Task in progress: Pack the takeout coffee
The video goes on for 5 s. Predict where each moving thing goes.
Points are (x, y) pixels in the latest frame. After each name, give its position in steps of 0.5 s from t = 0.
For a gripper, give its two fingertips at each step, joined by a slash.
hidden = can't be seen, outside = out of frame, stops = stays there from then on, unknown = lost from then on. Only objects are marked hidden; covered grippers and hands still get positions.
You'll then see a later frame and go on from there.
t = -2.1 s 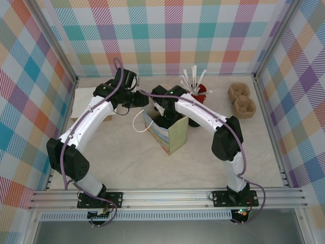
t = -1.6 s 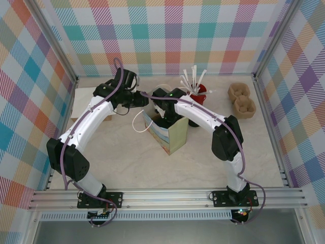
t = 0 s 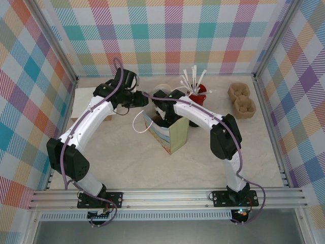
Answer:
white wrapped straw: (199, 94) (199, 94) (199, 94) (199, 94) (199, 94) hidden hidden hidden hidden (200, 93) (204, 87)
robot's left gripper: (138, 102)/(146, 101) (138, 102)/(146, 101) (138, 102)/(146, 101) (138, 102)/(147, 101) (138, 103)/(148, 101) (138, 103)/(149, 101) (127, 98)/(145, 95) (118, 100)/(137, 97) stops
robot's right gripper: (163, 135)/(176, 129) (163, 136)/(176, 129) (162, 135)/(178, 127) (160, 129)/(176, 121) (157, 117)/(174, 109) (166, 100)/(183, 94) (202, 91)/(216, 90) (197, 88)/(206, 90) (197, 88)/(202, 89) (200, 87)/(202, 88) (207, 82)/(209, 82)

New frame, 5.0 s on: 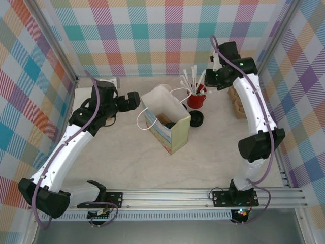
white wrapped straw: (204, 87) (208, 78) (189, 85) (168, 101) hidden hidden hidden hidden hidden hidden hidden
robot's left gripper: (117, 99)/(136, 96) (114, 98)/(134, 95) (109, 98)/(129, 94) (107, 99)/(127, 94) (106, 100)/(127, 95) (107, 101)/(127, 96) (97, 101)/(116, 93) (94, 103)/(110, 98) (99, 105)/(110, 104) (99, 106)/(108, 106) (102, 108)/(106, 108)
robot's right gripper: (207, 82)/(209, 82) (214, 75)/(216, 75) (200, 84)/(202, 83) (177, 96)/(178, 96) (163, 105)/(165, 105) (160, 104)/(169, 101) (172, 96)/(190, 87) (183, 95)/(203, 86) (188, 97)/(208, 89) stops

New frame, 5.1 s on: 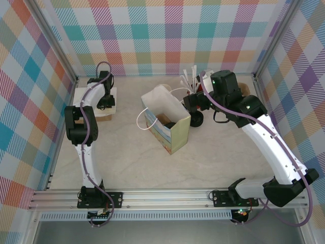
white paper napkin: (94, 102) (94, 102) (95, 102) (96, 103) (97, 104) (97, 104) (97, 104) (98, 103) (98, 103) (99, 102) (108, 102)
robot's left gripper: (102, 108)/(106, 108) (104, 108)/(104, 108) (102, 101)/(102, 101) (109, 110)/(109, 110) (100, 107)/(112, 105) (71, 105)/(84, 98) (73, 100)/(84, 95) (78, 101)/(86, 97) (82, 101)/(84, 100) (85, 95)/(85, 95) (103, 93)/(103, 93)
robot's right gripper: (188, 98)/(208, 90) (188, 98)/(208, 90) (188, 98)/(208, 90) (187, 99)/(207, 90) (186, 99)/(206, 90) (186, 99)/(206, 91) (186, 99)/(206, 91) (186, 100)/(205, 91) (185, 100)/(205, 91) (182, 100)/(201, 92) (174, 99)/(191, 89)

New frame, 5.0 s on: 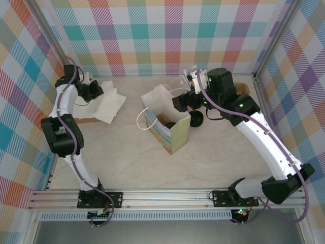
white paper napkin: (108, 102) (124, 87) (134, 84) (139, 83) (143, 80) (154, 86) (161, 98) (160, 108) (161, 116) stops
robot's left gripper: (103, 93)/(103, 93) (121, 79)/(121, 79) (137, 75)/(137, 75) (140, 75)/(140, 75) (127, 69)/(135, 70) (105, 77)/(120, 79) (106, 86)/(122, 85) stops
robot's right gripper: (174, 98)/(191, 89) (162, 100)/(175, 84) (143, 98)/(151, 78) (135, 88)/(140, 79) (142, 82)/(142, 82) (159, 82)/(159, 82) (163, 93)/(163, 92) (162, 103)/(162, 103) (163, 113)/(163, 112) (163, 119)/(164, 118) (162, 115)/(169, 106)

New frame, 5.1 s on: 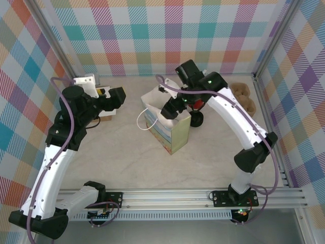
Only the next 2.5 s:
robot's left gripper: (105, 90)/(123, 88) (98, 106)/(117, 102) (95, 115)/(114, 110) (91, 121)/(110, 115) (94, 124)/(112, 120) (101, 125)/(118, 123)
robot's right gripper: (163, 114)/(171, 102) (187, 103)/(204, 92) (214, 111)/(234, 111) (220, 121)/(237, 123) (212, 121)/(229, 120) (214, 117)/(231, 116)

